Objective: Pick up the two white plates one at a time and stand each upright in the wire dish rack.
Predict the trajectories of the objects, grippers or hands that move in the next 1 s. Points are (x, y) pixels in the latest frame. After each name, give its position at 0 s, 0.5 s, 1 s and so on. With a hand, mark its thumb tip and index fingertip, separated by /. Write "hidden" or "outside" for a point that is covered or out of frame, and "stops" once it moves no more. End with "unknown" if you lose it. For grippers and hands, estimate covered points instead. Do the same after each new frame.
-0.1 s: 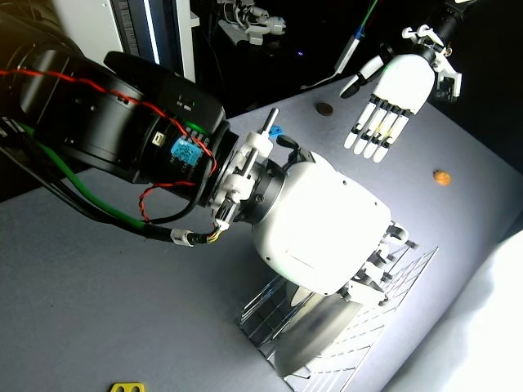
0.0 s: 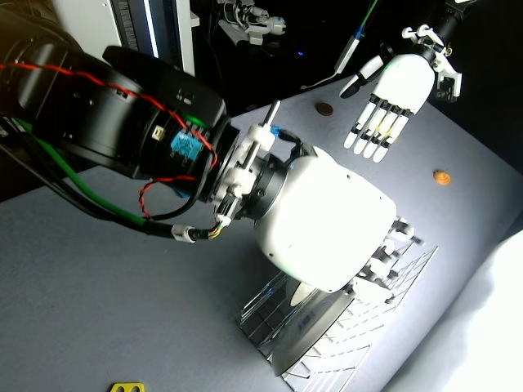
left robot hand: (346, 208)/(392, 244) (354, 187)/(414, 224) (356, 183)/(425, 214)
right robot hand: (342, 96)/(346, 147) (338, 92)/(339, 141) (334, 89)/(336, 133)

